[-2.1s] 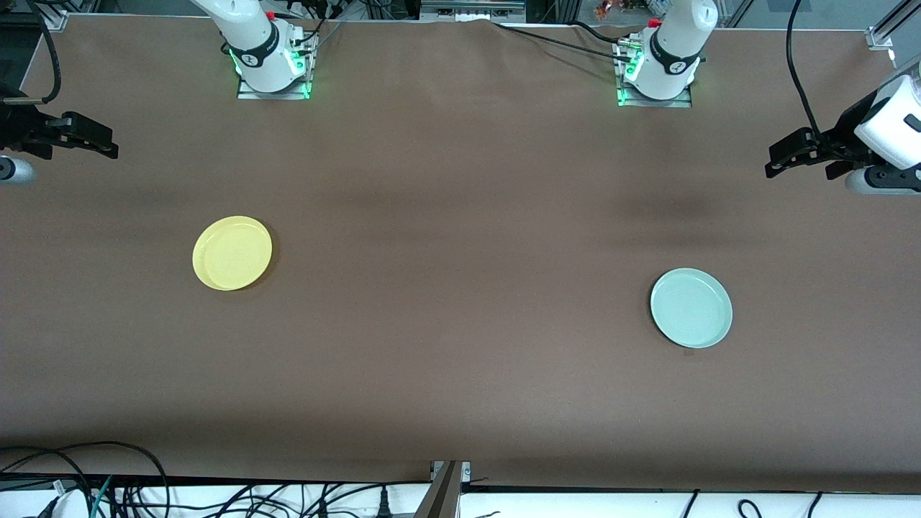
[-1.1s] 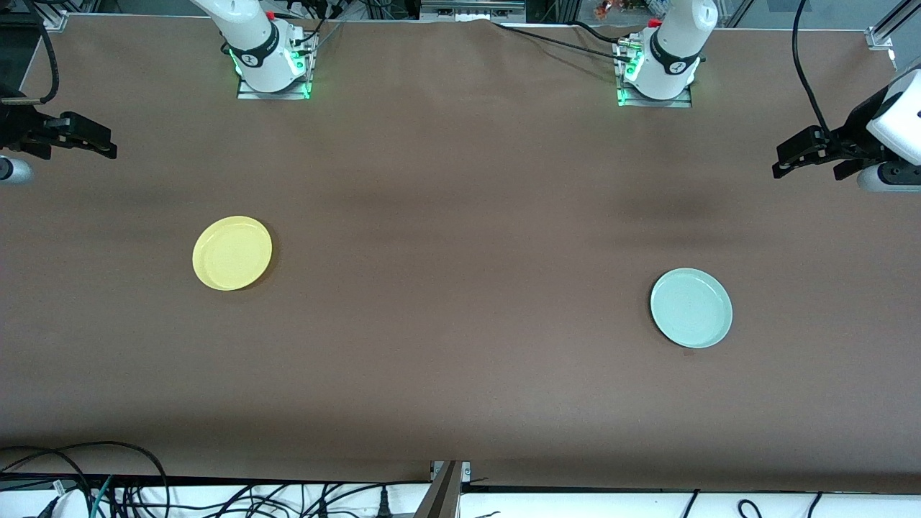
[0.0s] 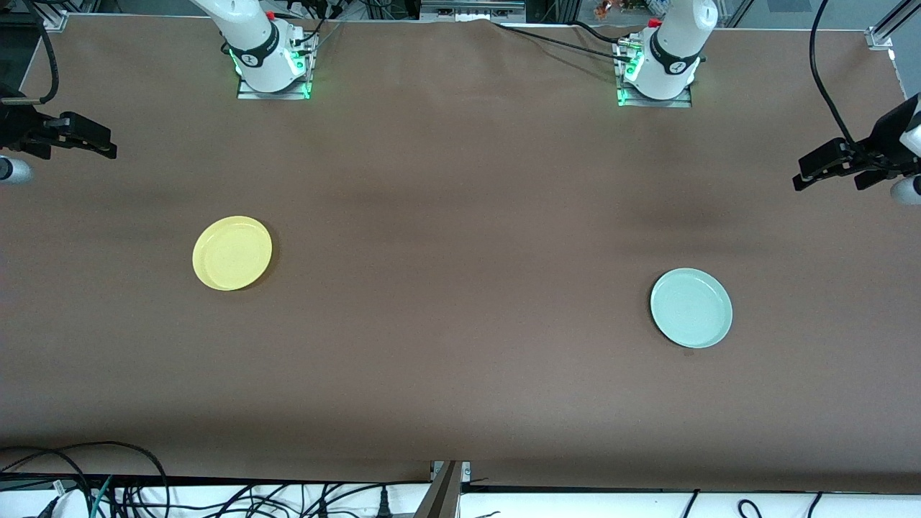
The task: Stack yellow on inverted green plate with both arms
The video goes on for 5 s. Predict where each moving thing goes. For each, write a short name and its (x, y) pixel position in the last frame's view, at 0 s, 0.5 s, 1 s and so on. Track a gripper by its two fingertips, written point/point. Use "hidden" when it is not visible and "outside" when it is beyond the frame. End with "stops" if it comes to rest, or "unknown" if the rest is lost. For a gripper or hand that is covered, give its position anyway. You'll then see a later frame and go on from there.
robot's left gripper: (797, 185)/(854, 183) (799, 189)/(856, 187) (799, 189)/(856, 187) (799, 189)/(856, 187) (798, 190)/(855, 189) (799, 191)/(856, 189) (799, 191)/(856, 189) (799, 191)/(856, 189) (799, 191)/(855, 189) (783, 205)/(837, 203) (722, 239)/(769, 239)

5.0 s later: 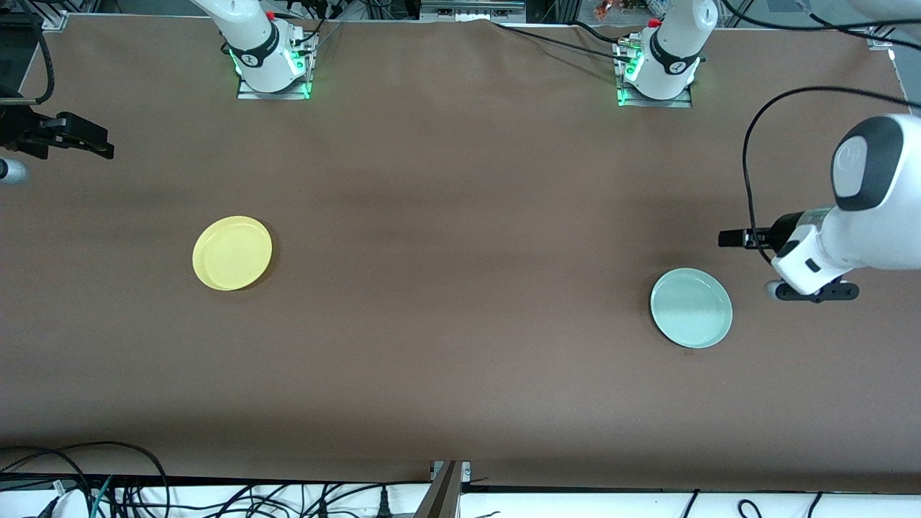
pale green plate: (691, 308) (691, 308) (691, 308) (691, 308) (691, 307) (693, 300) (695, 294) (696, 286) (691, 282) (654, 266) (601, 244)
robot's left gripper: (722, 240)/(768, 240) (727, 290)/(768, 291) (721, 310)/(758, 312) (713, 305)/(749, 306) (711, 293)/(746, 295) (721, 294)/(733, 295) (728, 295)/(729, 295) (742, 290)/(743, 290) (743, 292)/(744, 293) (703, 278)/(704, 278) (626, 237)/(628, 237)

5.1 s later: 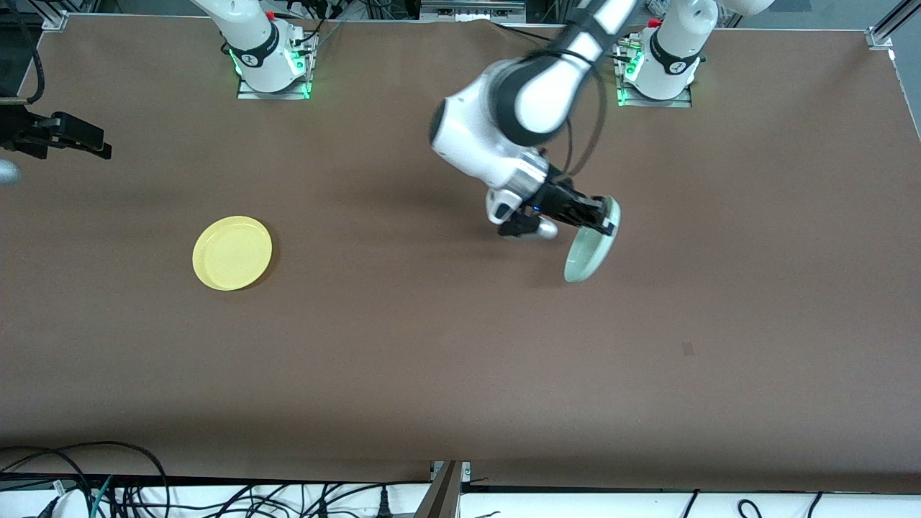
pale green plate: (591, 240) (541, 236) (490, 231) (473, 231) (462, 231) (456, 226) (449, 215) (434, 209) (415, 216) (397, 216) (390, 219)
robot's left gripper: (610, 230)/(612, 230) (542, 211)/(542, 210) (491, 206)/(491, 206) (469, 212)/(469, 211) (464, 209)/(464, 208) (459, 207)/(463, 199) (445, 190)/(464, 177) (418, 190)/(446, 183) (389, 200)/(423, 198) (368, 197)/(404, 197) (361, 194)/(397, 202)
robot's right gripper: (48, 153)/(106, 153) (59, 162)/(116, 162) (52, 200)/(103, 202) (95, 242)/(135, 244) (132, 252)/(168, 254) (153, 248)/(188, 250) (166, 249)/(201, 249) (177, 248)/(201, 248) (187, 247)/(201, 247) (194, 247)/(195, 247) (195, 248)/(196, 248)

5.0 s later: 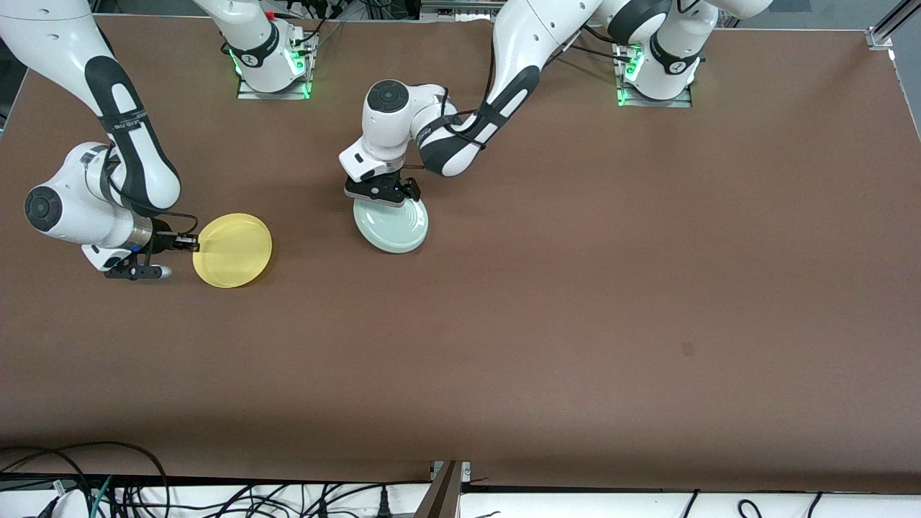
yellow plate: (232, 250) (228, 255) (224, 260) (216, 258) (265, 248) (330, 250) (397, 254) (424, 256) stops
pale green plate: (390, 219) (407, 240) (424, 262) stops
robot's left gripper: (361, 194)/(397, 202) (373, 203)/(404, 222) (424, 207)/(443, 233) (449, 215)/(462, 241) (529, 265)/(567, 291) (642, 245)/(697, 263) (744, 223)/(802, 231) (752, 208)/(808, 210) (754, 209)/(806, 207) (771, 208)/(824, 204) (767, 210)/(819, 207)
robot's right gripper: (195, 248)/(196, 248) (192, 253)/(193, 253) (182, 256)/(182, 256) (171, 255)/(172, 255) (218, 252)/(219, 252) (297, 251)/(298, 251) (369, 253)/(370, 253) (383, 256)/(384, 256) stops

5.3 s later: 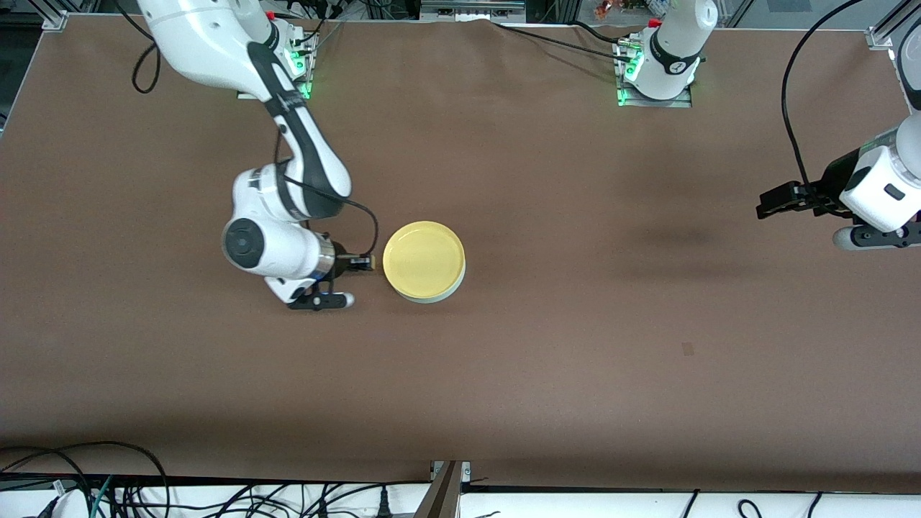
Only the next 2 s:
robot's right gripper: (350, 268)/(368, 267) (261, 260)/(307, 255) (164, 217)/(218, 212) (84, 159)/(145, 156) (77, 152)/(136, 151)

